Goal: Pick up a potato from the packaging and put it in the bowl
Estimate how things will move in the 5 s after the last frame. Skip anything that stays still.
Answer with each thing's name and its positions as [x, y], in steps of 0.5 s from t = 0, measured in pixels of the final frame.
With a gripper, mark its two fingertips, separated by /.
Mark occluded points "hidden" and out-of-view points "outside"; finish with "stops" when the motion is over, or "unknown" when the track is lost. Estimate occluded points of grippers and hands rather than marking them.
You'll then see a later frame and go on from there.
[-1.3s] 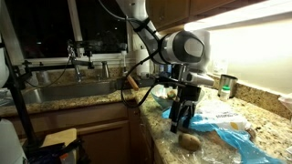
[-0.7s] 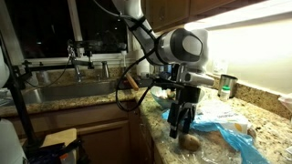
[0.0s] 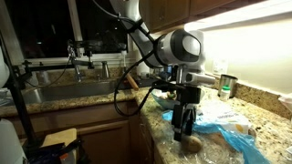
brown potato: [191, 143] [191, 144] [191, 144] [191, 144] [191, 144] [190, 145] [189, 145] [190, 138] [194, 124] [194, 114] [192, 105]
gripper: [178, 140]/[188, 135] [183, 141]/[192, 134] [184, 144]/[193, 136] [185, 144]/[193, 136] [183, 147]/[191, 139] [184, 152]/[189, 146] [185, 152]/[189, 147] [188, 144]/[192, 139] [192, 129]/[195, 124] [193, 121]/[196, 117] [191, 110]/[193, 106]

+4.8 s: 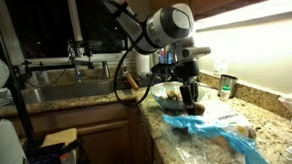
brown potato: [194, 109] [189, 99] [189, 89] [187, 88] [184, 86] [184, 86] [184, 85] [184, 85] [185, 89] [186, 92] [187, 93]
gripper: [193, 114]/[195, 110] [190, 104]/[191, 101] [191, 93]/[190, 90] [189, 88]/[186, 86] [187, 90]/[183, 88] [186, 88]/[181, 86] [186, 87]/[180, 86] [187, 88]/[181, 86] [188, 89]/[181, 88] [191, 89]/[179, 87] [191, 91]/[180, 89]

